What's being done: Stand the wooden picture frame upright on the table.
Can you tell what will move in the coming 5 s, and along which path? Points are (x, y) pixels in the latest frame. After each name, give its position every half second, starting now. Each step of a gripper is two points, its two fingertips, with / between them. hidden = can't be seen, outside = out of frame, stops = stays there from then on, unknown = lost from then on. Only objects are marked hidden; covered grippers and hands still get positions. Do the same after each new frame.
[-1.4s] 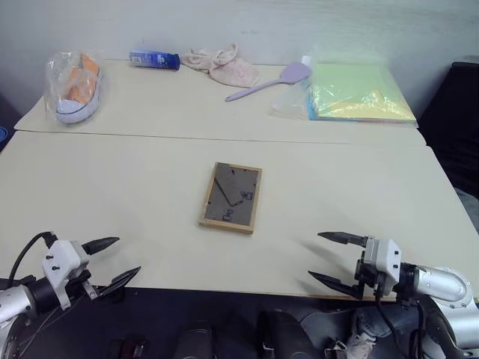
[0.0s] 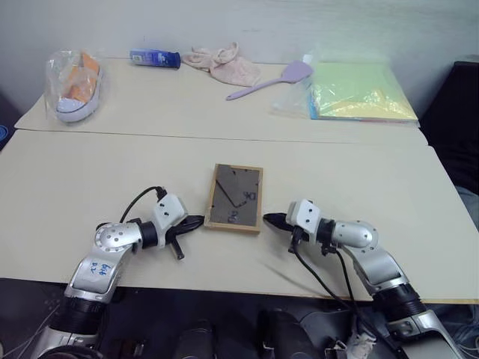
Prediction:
wooden picture frame: (234, 198) (236, 197) (239, 196) (239, 192) (238, 185) (237, 178) (237, 171) (236, 188) (237, 182) (247, 184) (258, 187)
left gripper: (205, 218)/(204, 221) (212, 216)/(213, 216) (222, 211)/(226, 208) (228, 209)/(233, 205) (232, 211)/(236, 208) (230, 210)/(233, 207) (226, 200)/(230, 197) (224, 209)/(228, 204) (227, 202)/(231, 197) (210, 203)/(216, 211) (193, 204)/(202, 226)
right gripper: (263, 216)/(263, 218) (265, 217)/(265, 219) (265, 215)/(265, 217) (265, 216)/(265, 218) (253, 179)/(245, 197) (250, 168)/(233, 199) (254, 162)/(245, 206) (264, 170)/(265, 207) (250, 172)/(252, 191) (259, 182)/(258, 197) (268, 192)/(264, 202)

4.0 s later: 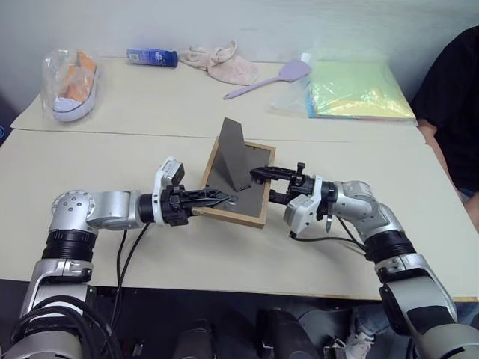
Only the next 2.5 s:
wooden picture frame: (237, 182) (247, 184) (258, 187) (263, 191) (272, 187) (265, 190)
left gripper: (227, 202)/(231, 197) (210, 203)/(216, 211) (193, 204)/(202, 226) (182, 203)/(193, 233) (163, 216)/(174, 245) (149, 228)/(162, 257)
right gripper: (250, 172)/(252, 191) (259, 182)/(258, 197) (268, 192)/(264, 202) (274, 200)/(266, 209) (292, 198)/(286, 225) (307, 208)/(299, 241)

